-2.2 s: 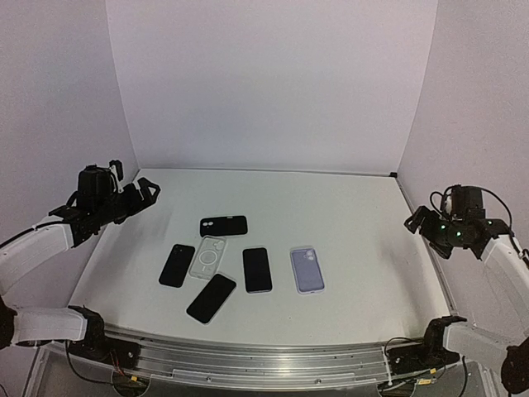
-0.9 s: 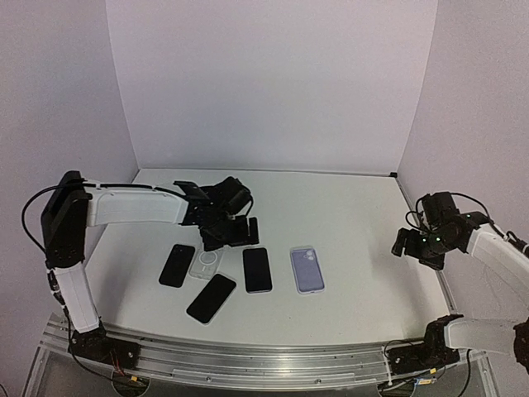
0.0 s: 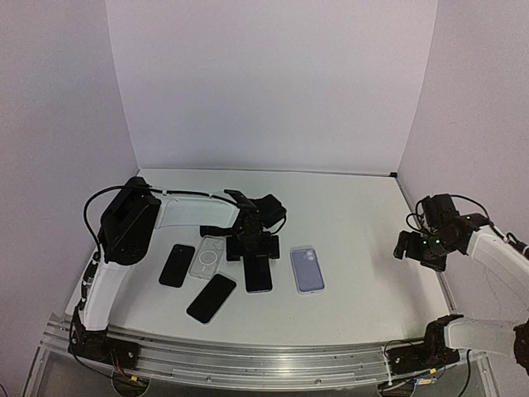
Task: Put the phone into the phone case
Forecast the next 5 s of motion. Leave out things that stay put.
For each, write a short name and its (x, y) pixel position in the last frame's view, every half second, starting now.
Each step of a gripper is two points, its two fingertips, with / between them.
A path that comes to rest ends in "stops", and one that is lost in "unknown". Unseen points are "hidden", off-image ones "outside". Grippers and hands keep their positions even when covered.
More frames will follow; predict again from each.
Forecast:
black phone: (257, 270) (255, 270) (254, 267) (256, 254) (257, 241) (259, 232) (264, 229) (270, 233) (309, 231) (360, 237) (357, 255)
robot's left gripper: (239, 260)/(272, 258) (239, 262)/(266, 261) (241, 261)/(263, 259) (235, 260)/(257, 256) (242, 227)/(261, 212) (239, 221)/(253, 200) (243, 224)/(256, 202) (239, 228)/(257, 199) (224, 208)/(253, 193) (276, 229)/(298, 232) (298, 237)/(311, 250)
robot's right gripper: (395, 252)/(425, 262) (396, 252)/(426, 261) (391, 251)/(421, 261) (350, 254)/(376, 258) (287, 265)/(311, 258) (257, 230)/(273, 228) (252, 228)/(261, 229) (260, 231)/(261, 231) (320, 231)/(321, 231) (359, 244)/(360, 245) (358, 255)/(359, 256)

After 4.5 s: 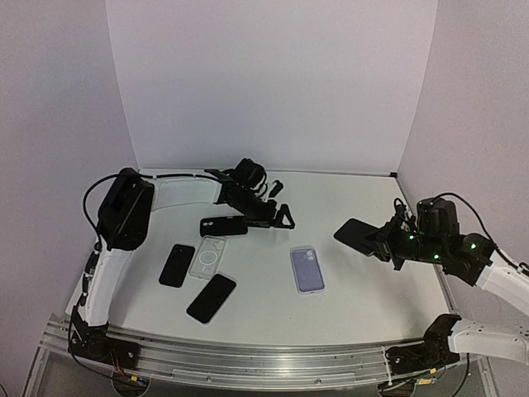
black phone: (360, 237) (357, 255) (359, 259) (363, 265) (344, 258) (318, 250) (297, 254) (277, 261) (273, 261) stops
purple phone case: (307, 270) (307, 270) (307, 270) (305, 267) (278, 268) (270, 270) stops
robot's left gripper: (270, 225)/(293, 226) (299, 235)/(314, 248) (298, 242)/(305, 250) (298, 248)/(298, 249) (257, 259)/(257, 259) (234, 264)/(254, 264) (224, 248)/(253, 239) (236, 257)/(262, 248) (240, 265)/(265, 256) (243, 265)/(267, 255) (245, 263)/(269, 254)
robot's right gripper: (360, 239)/(360, 240) (358, 254)/(359, 255) (359, 261)/(360, 262) (361, 265)/(362, 266) (351, 263)/(352, 264) (322, 252)/(323, 252) (297, 252)/(298, 253) (279, 260)/(279, 261) (274, 262)/(274, 262) stops

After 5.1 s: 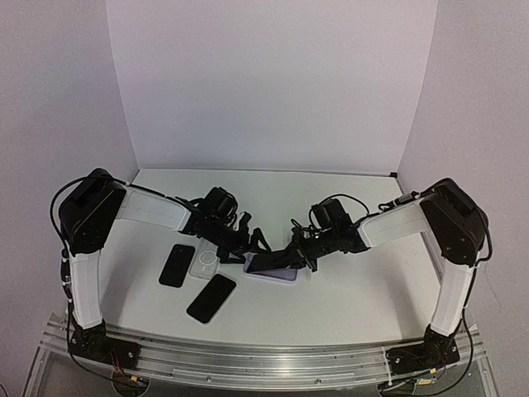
black phone: (272, 261) (268, 259) (269, 260) (274, 264) (280, 269) stops
purple phone case: (271, 268) (271, 270) (271, 270) (273, 270) (279, 272) stops
robot's left gripper: (246, 261)/(270, 252) (247, 258)/(271, 249) (247, 259)/(272, 250) (247, 259)/(273, 251) (247, 259)/(273, 251) (247, 259)/(273, 252) (250, 264)/(272, 261) (251, 266)/(262, 266) stops
robot's right gripper: (275, 263)/(275, 264) (272, 259)/(272, 260) (273, 260)/(274, 261) (281, 263)/(290, 271) (285, 259)/(303, 274) (294, 255)/(314, 268) (297, 263)/(313, 272) (293, 264)/(308, 272) (294, 267)/(306, 273) (296, 261)/(307, 265) (298, 264)/(306, 267)

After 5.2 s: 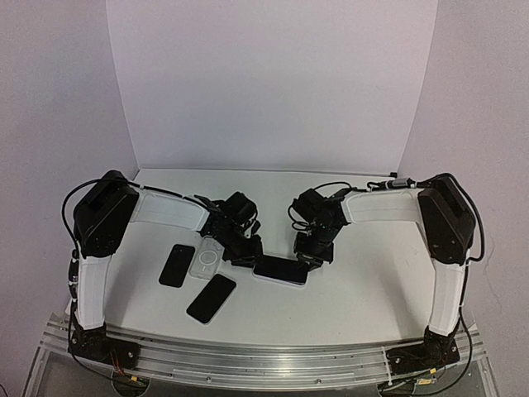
black phone: (281, 270) (281, 270) (281, 270) (280, 270) (280, 270) (280, 270) (280, 269) (280, 269) (281, 264) (296, 250) (330, 234)
purple phone case: (280, 272) (280, 272) (280, 272) (280, 272) (280, 272) (280, 272) (280, 271) (280, 270) (281, 266) (296, 251) (330, 236)
robot's left gripper: (255, 267)/(265, 265) (255, 266)/(265, 265) (254, 267)/(264, 266) (254, 267)/(264, 266) (254, 267)/(264, 266) (254, 262)/(266, 261) (246, 249)/(275, 249) (211, 220)/(244, 217) (174, 246)/(207, 239) (168, 244)/(202, 237) (167, 245)/(201, 238)
robot's right gripper: (297, 267)/(304, 268) (297, 268)/(302, 269) (297, 272)/(301, 273) (299, 276)/(303, 276) (300, 280)/(302, 280) (289, 276)/(304, 276) (290, 274)/(313, 260) (278, 284)/(290, 259) (265, 272)/(278, 249) (287, 253)/(303, 243) (322, 232)/(339, 229)

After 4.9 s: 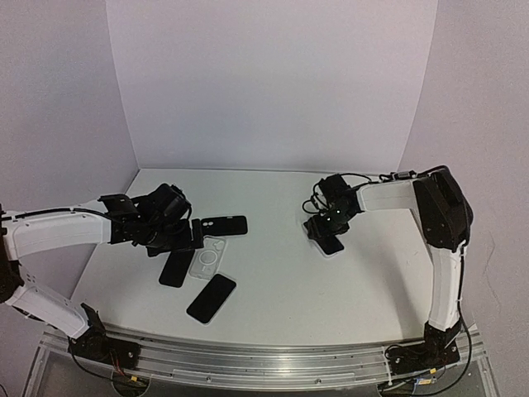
black phone: (323, 237) (347, 230) (365, 226) (369, 225) stops
purple phone case: (323, 238) (347, 232) (365, 228) (369, 227) stops
clear phone case with white ring: (207, 257) (207, 257) (207, 257) (207, 257) (207, 257) (209, 257) (221, 252) (247, 250) (273, 264) (271, 266) (269, 267)
robot's left gripper: (168, 245)/(201, 238) (165, 247)/(199, 240) (164, 245)/(196, 237) (185, 240)/(214, 235) (198, 249)/(227, 248) (215, 256)/(226, 256) (227, 254)/(227, 254) (267, 241)/(267, 241) (287, 261)/(288, 261) (287, 266)/(288, 266) (272, 264)/(288, 261)
robot's right gripper: (313, 236)/(330, 232) (350, 224)/(366, 220) (354, 221)/(378, 220) (359, 204)/(384, 213) (367, 238)/(391, 252) (367, 246)/(390, 260) stops

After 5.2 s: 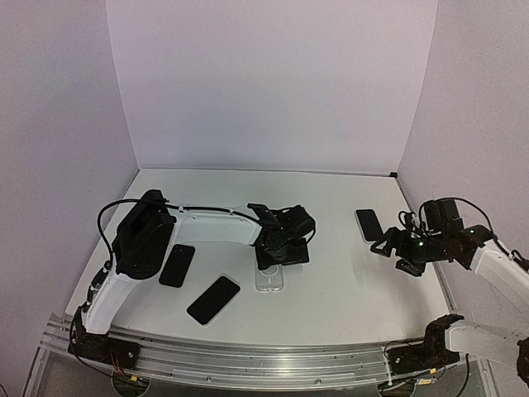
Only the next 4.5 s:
robot's left gripper: (271, 264)/(301, 258) (254, 267)/(289, 264) (252, 275)/(286, 273) (263, 283)/(296, 280) (262, 282)/(295, 286) (197, 280)/(230, 291) (195, 290)/(225, 301) (203, 289)/(231, 299) (208, 290)/(232, 300) (209, 290)/(234, 297)
robot's right gripper: (372, 248)/(394, 263) (371, 251)/(394, 267) (372, 253)/(395, 269) (374, 254)/(397, 269) (375, 255)/(399, 270) stops

